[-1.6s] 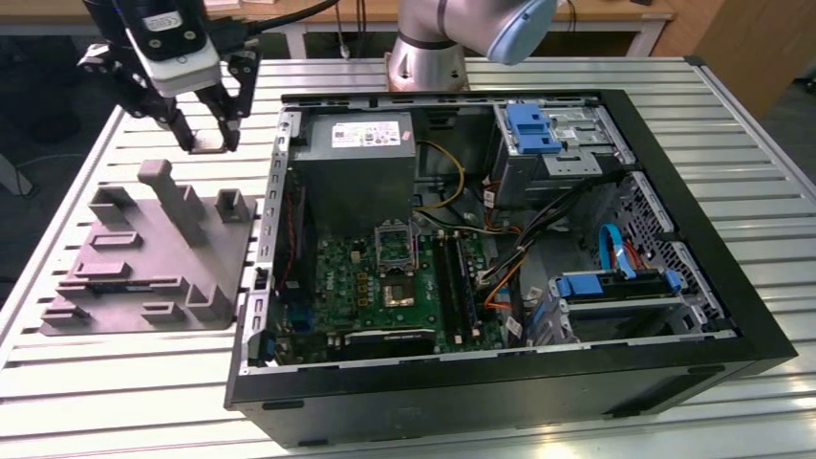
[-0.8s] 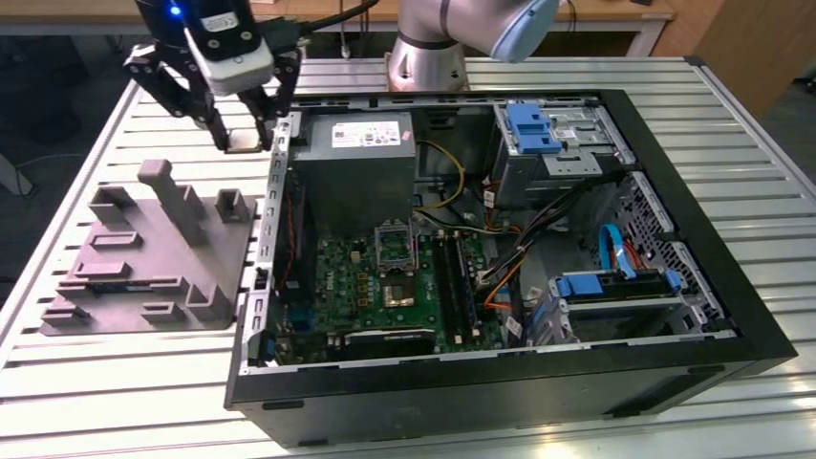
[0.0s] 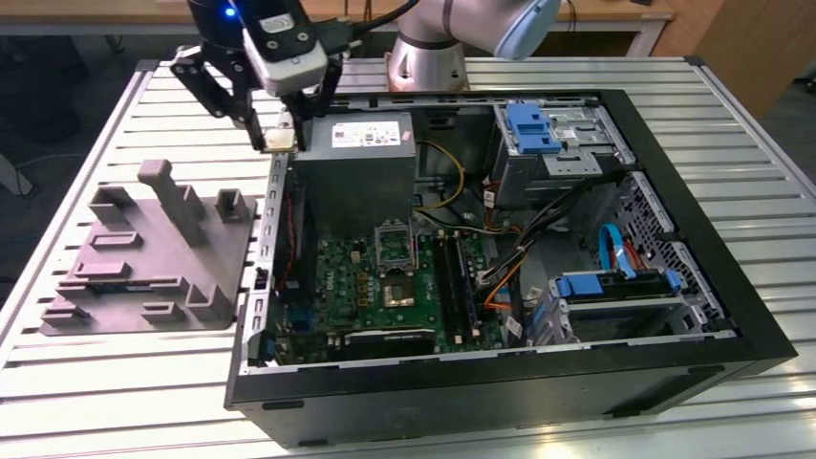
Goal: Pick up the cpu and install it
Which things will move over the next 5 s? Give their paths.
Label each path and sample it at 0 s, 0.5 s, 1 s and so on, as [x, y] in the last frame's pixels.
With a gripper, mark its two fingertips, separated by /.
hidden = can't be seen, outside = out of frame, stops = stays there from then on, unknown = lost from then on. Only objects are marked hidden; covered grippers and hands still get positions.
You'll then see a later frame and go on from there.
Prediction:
silver square CPU: [279, 140] [288, 141] [297, 141] [308, 144] [320, 148] [332, 151] [344, 155] [353, 159] [362, 163] [374, 167] [387, 170]
gripper: [300, 152]/[263, 153] [319, 152]/[281, 153] [322, 152]/[284, 153] [321, 158]/[283, 159] [326, 163]/[288, 164] [345, 164]/[308, 165] [366, 164]/[328, 165] [384, 165]/[347, 166] [387, 170]/[350, 171] [392, 177]/[355, 179] [406, 180]/[369, 181]

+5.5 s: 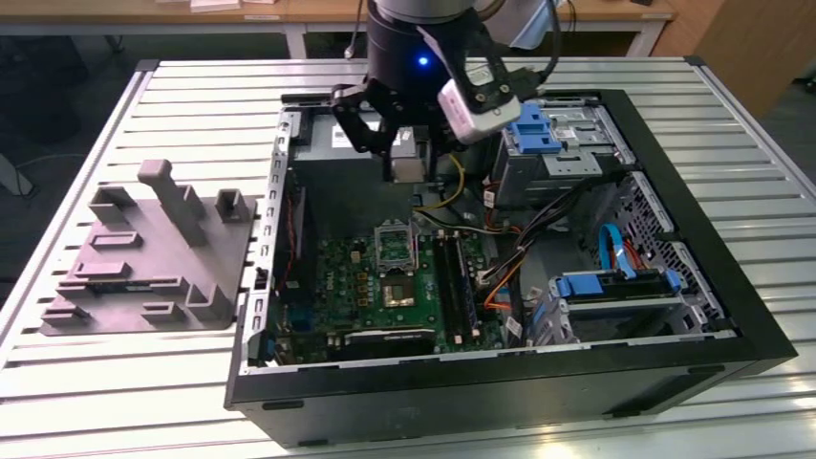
silver square CPU: [408, 171] [416, 171] [420, 171] [420, 171] [421, 173] [420, 176] [420, 179] [420, 179] [420, 180] [420, 181] [419, 187]
gripper: [428, 179]/[391, 181] [442, 179]/[405, 181] [442, 179]/[406, 180] [442, 179]/[406, 180] [442, 180]/[406, 182] [442, 184]/[406, 185] [442, 188]/[405, 189] stops

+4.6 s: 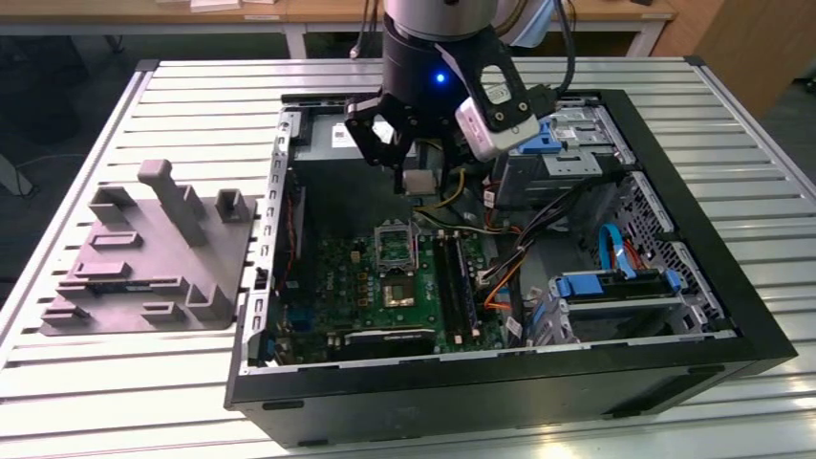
silver square CPU: [420, 182] [419, 189] [416, 196] [413, 204] [414, 210] [416, 213] [416, 213] [416, 215] [416, 219] stops
gripper: [442, 190]/[405, 191] [441, 195]/[405, 196] [440, 203]/[404, 204] [437, 210]/[401, 212] [437, 219]/[401, 221] [439, 222]/[404, 224] [439, 222]/[404, 224] [439, 222]/[404, 224] [439, 226]/[404, 228] stops

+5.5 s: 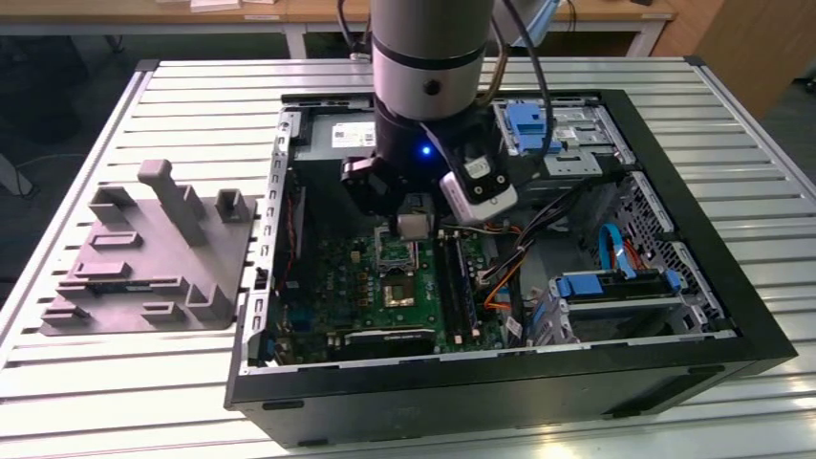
silver square CPU: [413, 226] [411, 230] [410, 233] [409, 238] [408, 244] [408, 249] [408, 251] [407, 254] [407, 257] stops
gripper: [438, 234]/[403, 236] [434, 239]/[400, 240] [434, 241]/[400, 242] [433, 247]/[399, 248] [432, 252]/[399, 253] [432, 256]/[399, 258] [431, 261]/[399, 262] [430, 265]/[398, 266] stops

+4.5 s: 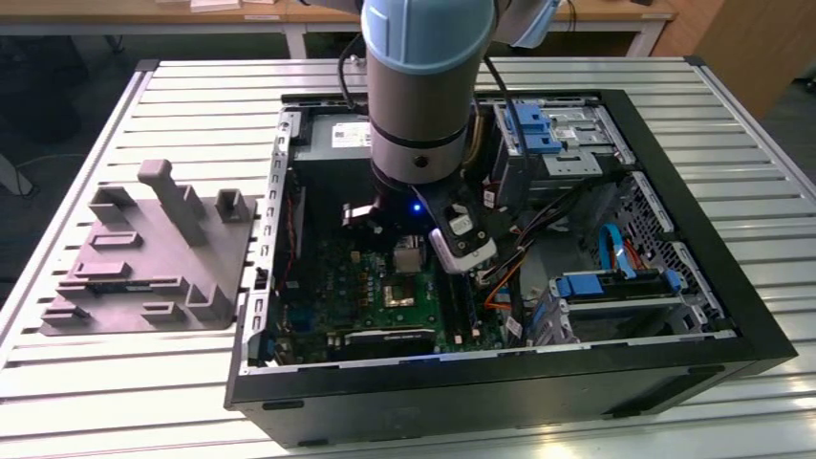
silver square CPU: [407, 260] [405, 262] [404, 265] [402, 269] [402, 273] [402, 276] [402, 279] stops
gripper: [430, 268]/[398, 269] [429, 268]/[398, 270] [427, 271]/[396, 273] [425, 275]/[394, 277] [424, 280]/[393, 282] [424, 285]/[393, 287] stops

